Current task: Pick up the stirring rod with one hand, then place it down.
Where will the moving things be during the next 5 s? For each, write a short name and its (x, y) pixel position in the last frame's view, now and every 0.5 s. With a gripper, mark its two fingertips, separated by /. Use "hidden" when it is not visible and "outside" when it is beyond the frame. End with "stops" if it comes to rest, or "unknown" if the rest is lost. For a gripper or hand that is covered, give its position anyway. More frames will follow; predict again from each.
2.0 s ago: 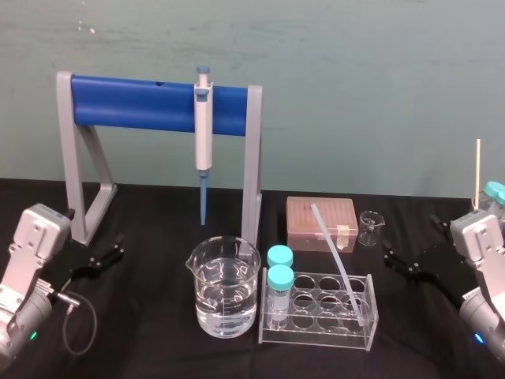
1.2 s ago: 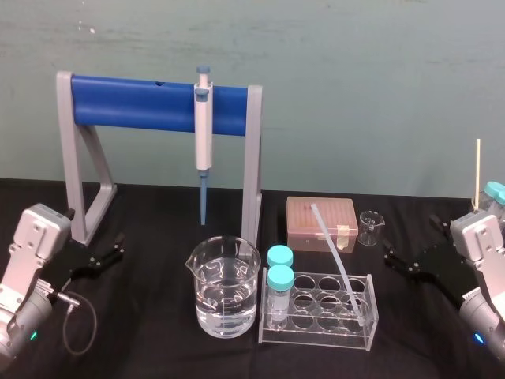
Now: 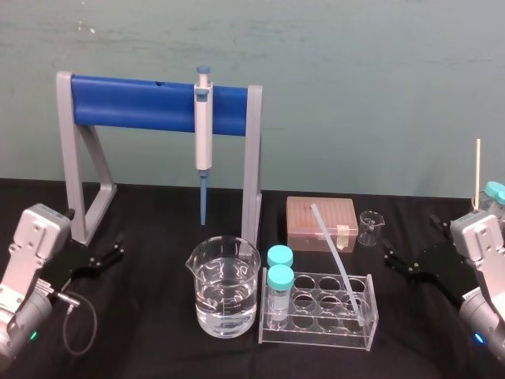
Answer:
robot's right gripper: (385, 239)/(429, 218) (385, 239)/(429, 218) (385, 239)/(429, 218) (374, 212)/(420, 188) (323, 221)/(366, 187) (304, 226)/(344, 194) (298, 229)/(333, 202) (291, 233)/(326, 207) (291, 234)/(325, 209) (291, 233)/(323, 210) (299, 227)/(316, 215)

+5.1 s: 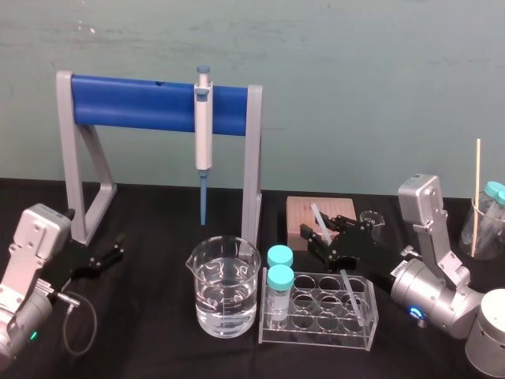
translucent white stirring rod: (339, 265) (339, 265) (339, 265) (339, 243) (345, 212) (358, 206) (368, 211) (376, 217) stops
robot's right gripper: (301, 226)/(314, 216) (309, 224)/(312, 221) (309, 224)/(312, 221) (309, 203)/(313, 201) (317, 167)/(320, 164) (337, 158)/(341, 155) (355, 172)/(359, 169) (360, 173)/(364, 170) stops

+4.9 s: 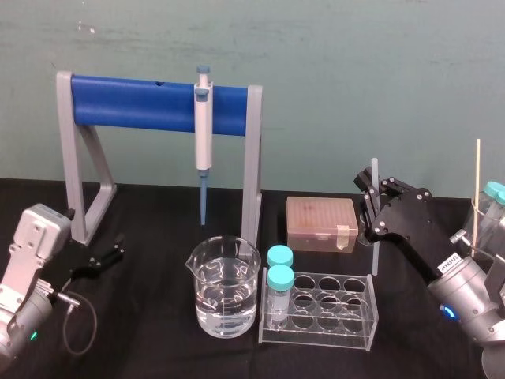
translucent white stirring rod: (376, 217) (376, 217) (376, 217) (376, 217) (376, 217) (372, 219) (357, 225) (352, 236) (346, 247) (346, 257) (347, 257)
robot's right gripper: (359, 172)/(363, 170) (359, 172)/(363, 170) (359, 172)/(363, 170) (359, 172)/(363, 170) (359, 172)/(363, 170) (355, 175)/(359, 173) (337, 183)/(340, 180) (333, 191)/(336, 189) (325, 206)/(328, 203) (324, 217)/(327, 214) (324, 217)/(327, 214)

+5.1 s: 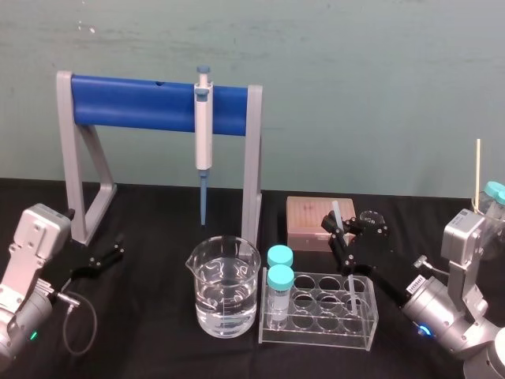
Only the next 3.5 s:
translucent white stirring rod: (347, 257) (343, 260) (339, 263) stops
robot's right gripper: (324, 217)/(327, 214) (315, 220)/(331, 207) (307, 227)/(339, 201) (304, 226)/(340, 197) (319, 197)/(364, 166) (355, 209)/(400, 185) (368, 233)/(410, 216) (365, 241)/(406, 225)

